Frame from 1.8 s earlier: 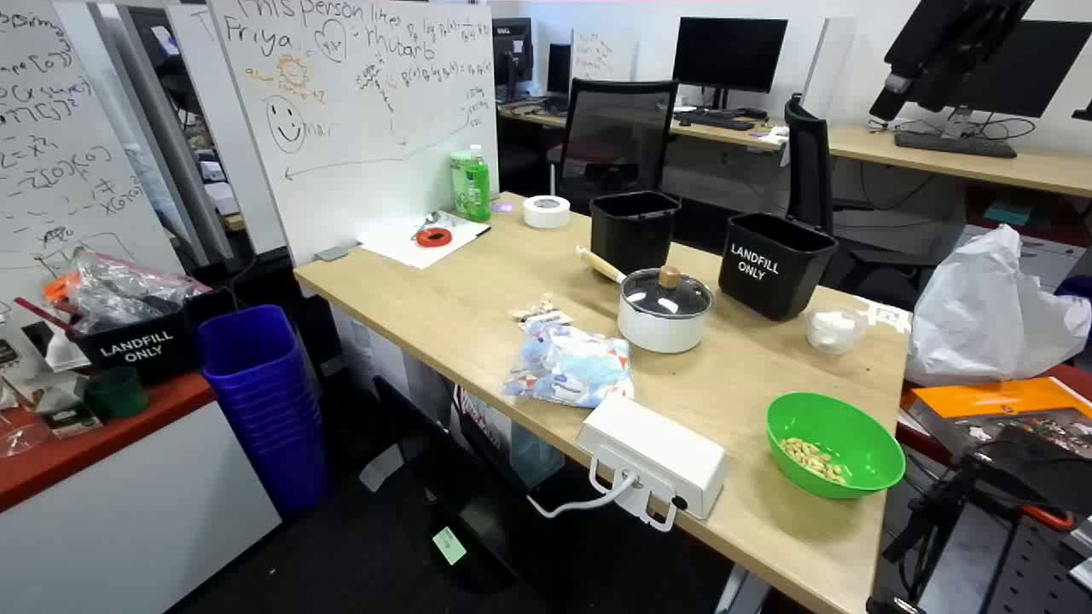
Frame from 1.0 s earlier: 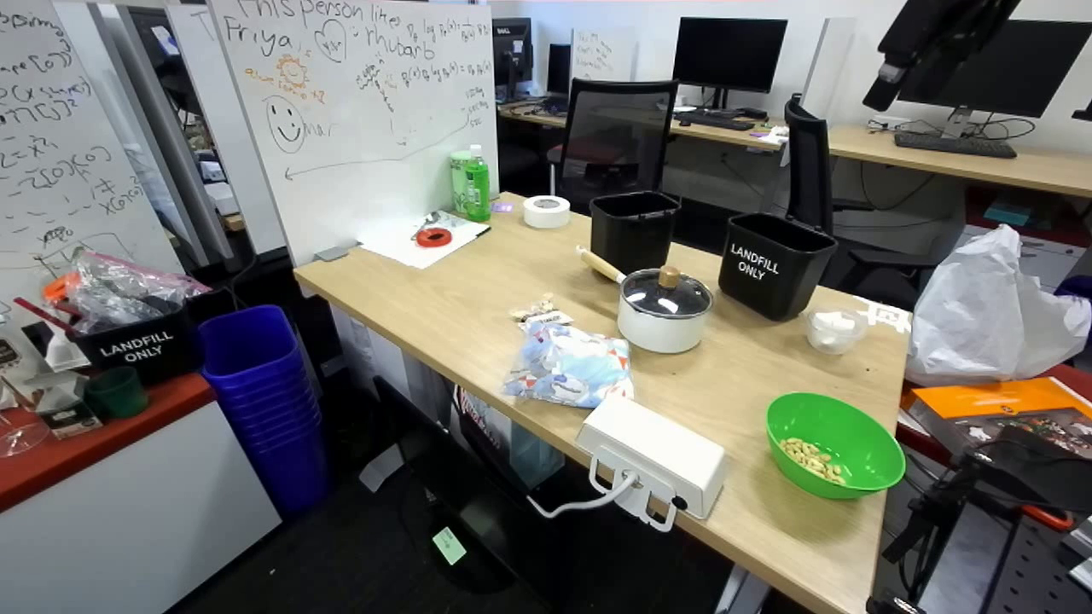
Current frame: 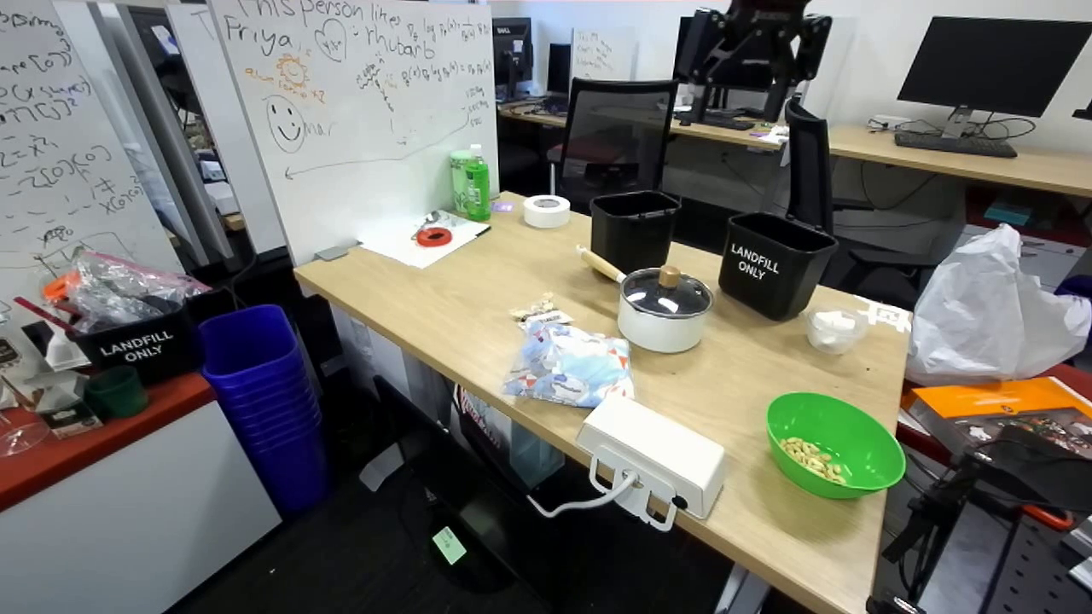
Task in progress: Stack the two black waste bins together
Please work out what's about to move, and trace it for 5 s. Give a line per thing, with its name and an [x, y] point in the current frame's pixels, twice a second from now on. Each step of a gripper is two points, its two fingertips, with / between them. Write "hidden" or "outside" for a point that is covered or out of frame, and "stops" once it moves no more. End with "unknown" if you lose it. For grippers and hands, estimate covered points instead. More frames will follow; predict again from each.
gripper: [763, 118]/[698, 119] [721, 120]/[655, 116] [719, 122]/[652, 118] [682, 133]/[622, 119] [662, 138]/[621, 120] [654, 137]/[617, 118] [654, 137]/[617, 118] [658, 152]/[626, 132] [658, 177]/[631, 156] [645, 195]/[623, 172] [646, 210]/[628, 187]

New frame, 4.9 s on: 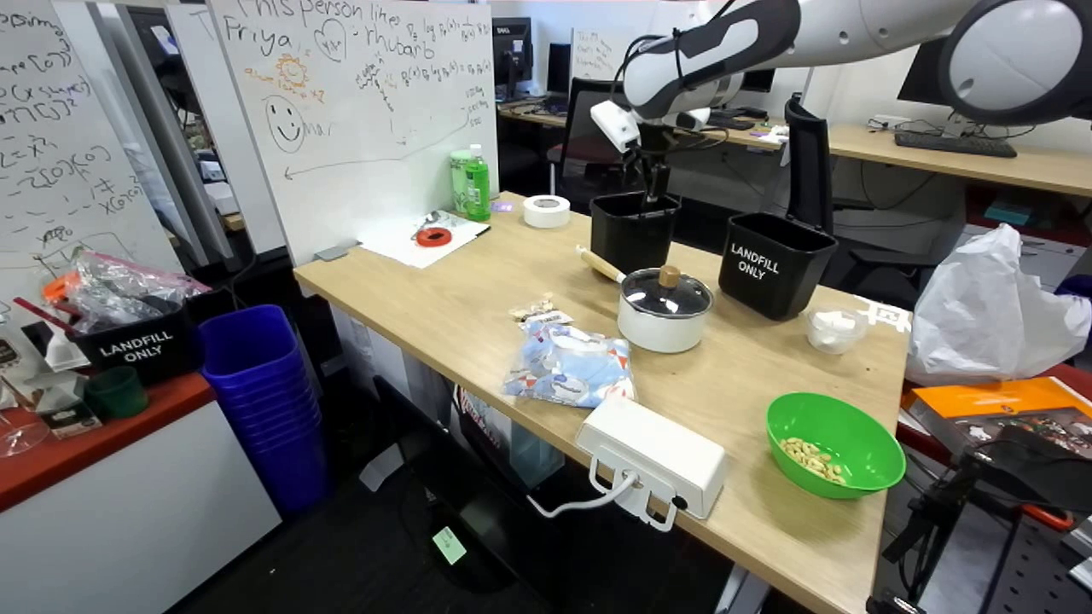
black landfill waste bin: [633, 235] [633, 235] [633, 235] [633, 235] [636, 236] [638, 237] [629, 207] [618, 174] [628, 165] [640, 157] [651, 151]
gripper: [646, 209]/[628, 186] [644, 217]/[627, 194] [644, 226]/[627, 204] [648, 233]/[633, 216] [643, 231]/[638, 225] [642, 228]/[637, 223] [627, 206]/[622, 200] [620, 169]/[615, 163] [635, 131]/[629, 124] [659, 118]/[652, 113] [681, 132]/[672, 128]

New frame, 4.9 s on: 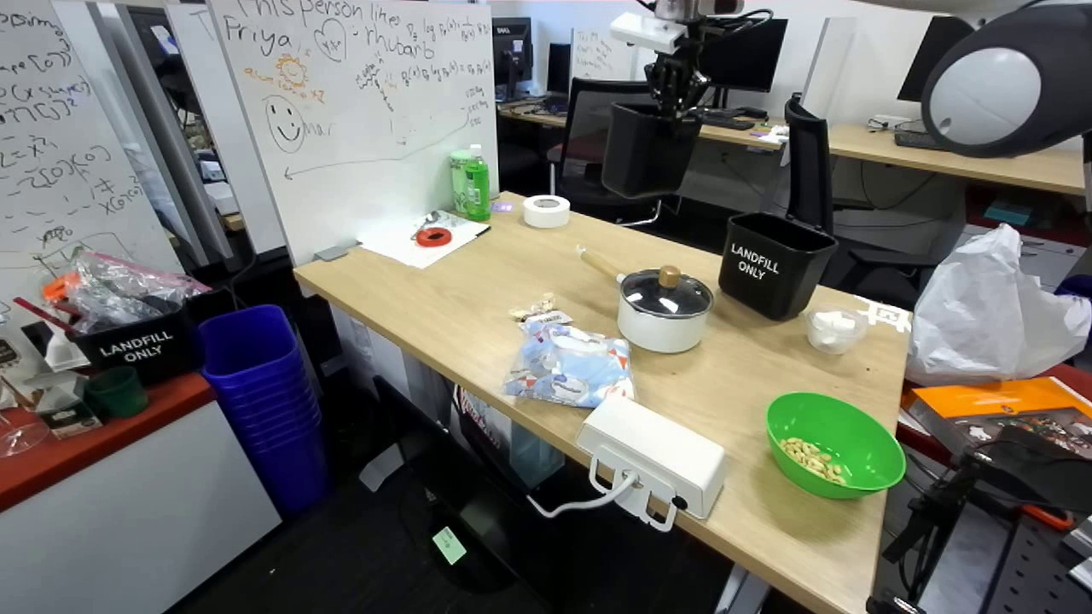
black landfill waste bin: [648, 152] [657, 150] [673, 146] [696, 142] [702, 142] [709, 141] [737, 142] [777, 145] [784, 153] [783, 161] [776, 159]
gripper: [676, 128]/[666, 125] [690, 132]/[680, 129] [708, 112]/[696, 109] [743, 109]/[730, 108] [751, 108]/[738, 108] [754, 108]/[740, 108] [793, 95]/[779, 95] [831, 101]/[818, 103] [838, 110]/[826, 111] [829, 130]/[818, 129] [829, 126]/[818, 124]

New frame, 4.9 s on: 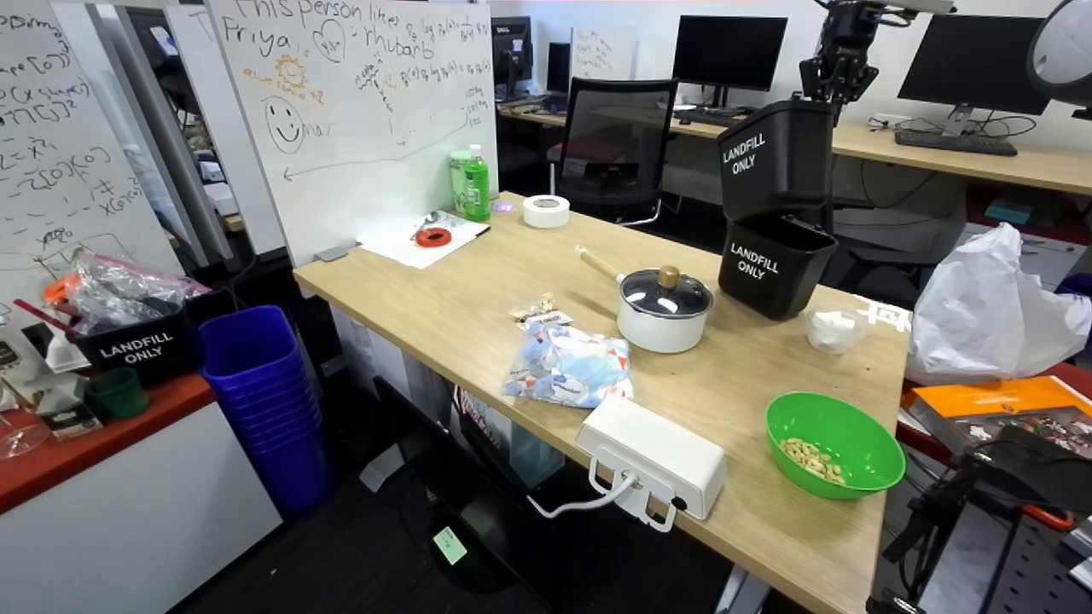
black landfill waste bin: [776, 160] [776, 155] [775, 151] [777, 148] [789, 153] [796, 159] [800, 167] [792, 172] [780, 180] [777, 187] [774, 200]
gripper: [829, 129]/[818, 127] [827, 118]/[816, 117] [829, 116]/[818, 114] [829, 116]/[818, 114] [841, 121]/[830, 120] [846, 124]/[836, 123] [849, 137]/[841, 136] [838, 138]/[830, 136] [823, 147]/[816, 146] [823, 149]/[816, 149] [822, 166]/[811, 164]

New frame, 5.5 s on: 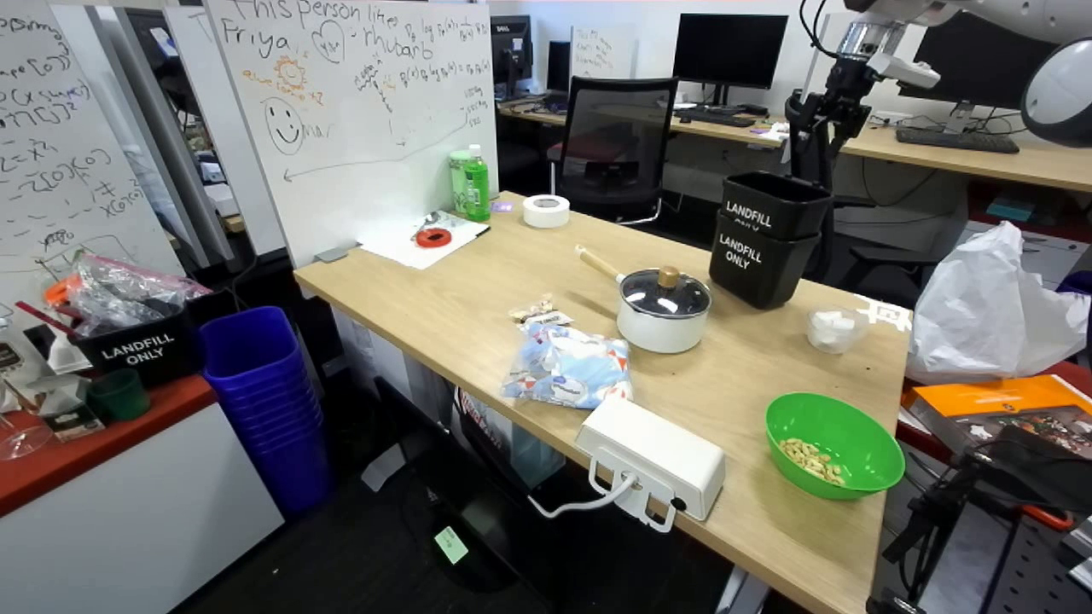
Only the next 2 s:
gripper: [829, 159]/[802, 155] [840, 152]/[809, 146] [881, 146]/[857, 140] [903, 137]/[898, 133] [907, 123]/[916, 120]

